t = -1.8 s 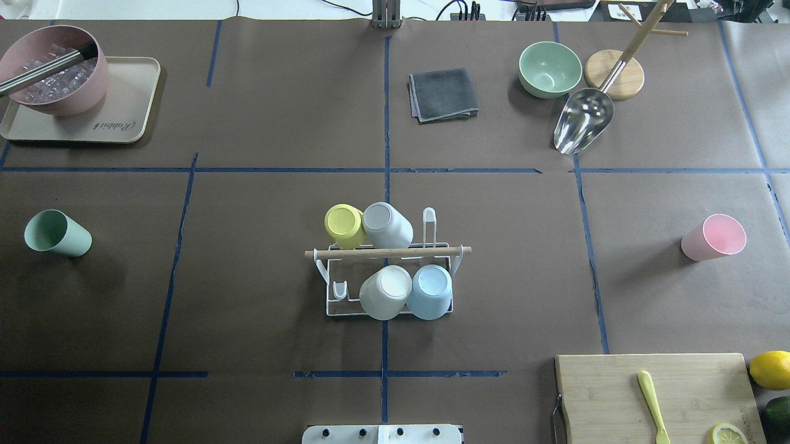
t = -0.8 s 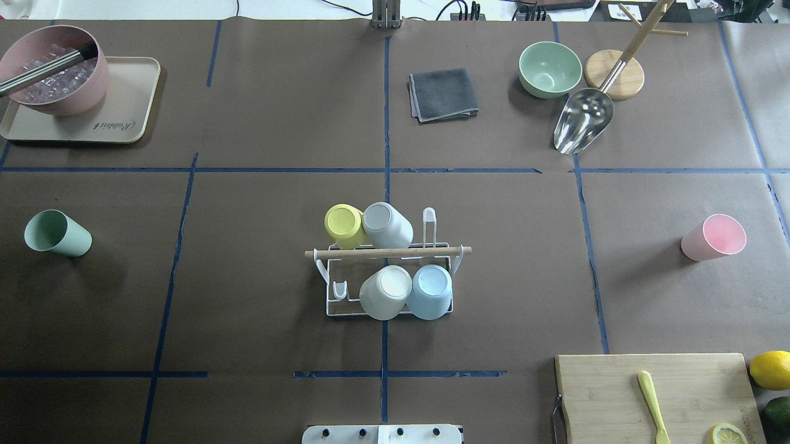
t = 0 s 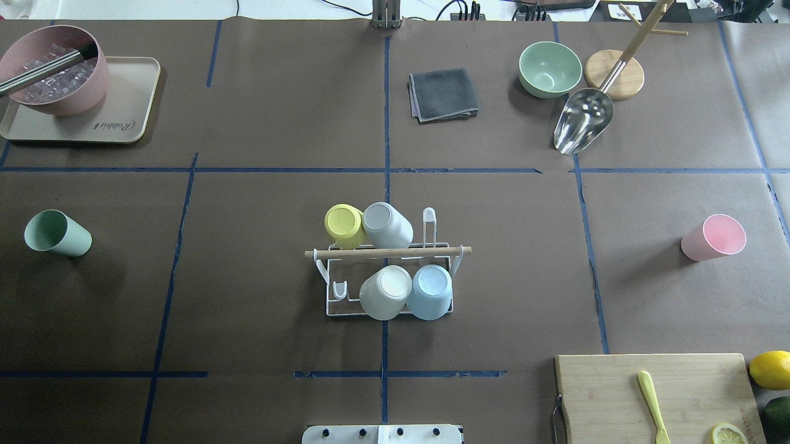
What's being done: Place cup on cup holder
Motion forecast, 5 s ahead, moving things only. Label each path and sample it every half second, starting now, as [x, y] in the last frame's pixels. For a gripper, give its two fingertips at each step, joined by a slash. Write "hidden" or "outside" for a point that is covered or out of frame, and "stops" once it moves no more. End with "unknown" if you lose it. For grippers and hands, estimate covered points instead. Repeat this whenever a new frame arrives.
robot's left gripper: outside outside outside outside/[6, 159] outside/[41, 176] [51, 193]/[92, 213] [68, 206]/[106, 226] [56, 200]/[95, 223] [48, 204]/[87, 227] [48, 217]/[87, 239] [40, 234]/[82, 252]
robot's right gripper: outside outside [729, 197]/[779, 180] [676, 236]/[715, 209] [671, 246]/[697, 212] [676, 252]/[692, 215] [690, 254]/[702, 216] [694, 259]/[704, 221] [697, 262]/[706, 223] [704, 266]/[712, 226] [713, 265]/[721, 225]

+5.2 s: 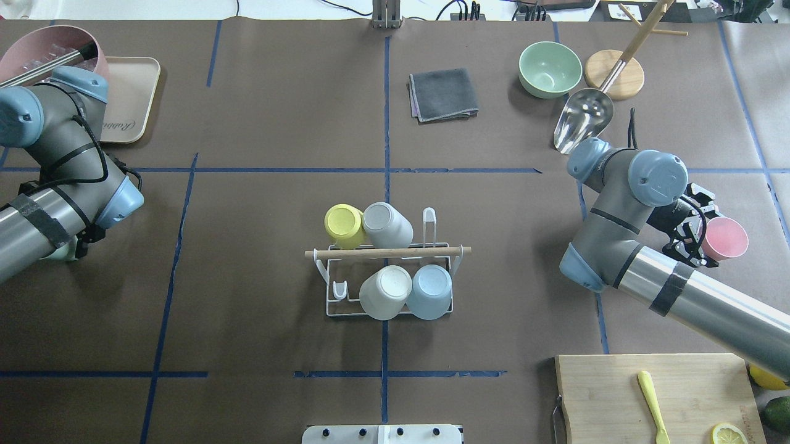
mint green cup: [52, 238] [49, 240] [53, 236] [73, 196] [111, 151] [128, 118] [189, 106] [253, 96] [282, 116] [287, 182] [307, 241]
pink cup: [717, 239] [719, 235] [707, 216] [640, 182] [570, 169] [527, 153] [495, 152] [463, 153] [441, 167] [429, 187] [425, 196]
robot's left gripper: [35, 238]/[78, 256] [32, 243]/[74, 261] [39, 240]/[70, 253] [54, 201]/[83, 218] [108, 150]/[133, 171] [125, 114]/[145, 140] [173, 75]/[194, 105] [250, 85]/[268, 119] [292, 104]/[312, 143] [288, 157]/[305, 198] [321, 232]/[338, 271]
robot's right gripper: [714, 265]/[723, 225] [719, 257]/[727, 227] [702, 238]/[713, 210] [636, 215]/[652, 189] [560, 184]/[575, 161] [519, 170]/[529, 147] [483, 173]/[491, 147] [447, 179]/[455, 148] [426, 192]/[435, 158] [416, 214]/[424, 180] [412, 222]/[420, 187]

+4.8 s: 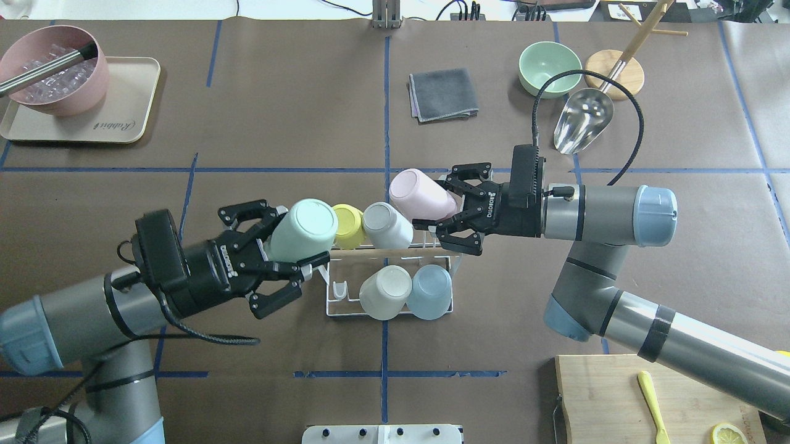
mint green cup: [301, 232] [316, 255] [323, 260] [325, 262] [331, 281] [338, 292] stops
pink cup: [425, 197] [425, 195] [430, 198] [430, 218] stops
robot's left gripper: [312, 213]/[330, 253] [326, 237]/[343, 275] [332, 241]/[349, 277] [333, 244]/[350, 279] [333, 248]/[350, 283] [325, 244]/[348, 294] [319, 233]/[343, 289] [293, 183]/[324, 239] [272, 151]/[309, 199] [221, 118]/[257, 157] [84, 95]/[134, 120]
robot's right gripper: [413, 221]/[421, 187] [413, 220]/[421, 185] [419, 221]/[427, 187] [423, 227]/[435, 181] [421, 214]/[435, 170] [439, 158]/[465, 126] [601, 119]/[639, 110] [754, 129]/outside outside outside outside

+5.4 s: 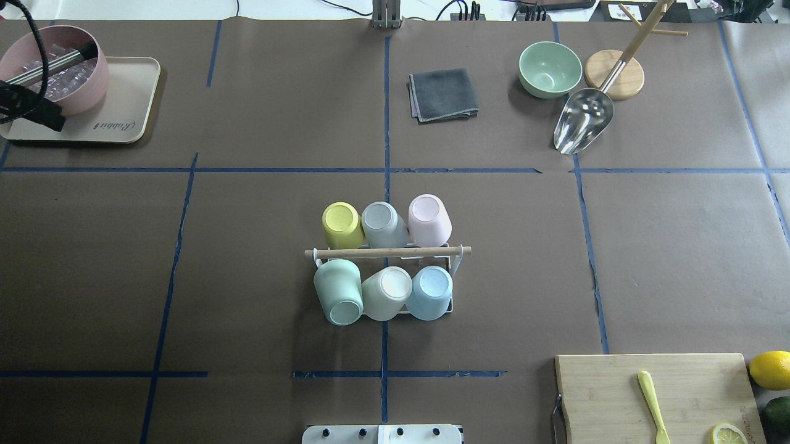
robot's left gripper: outside/[60, 125] outside/[9, 174] outside outside outside outside outside outside stops

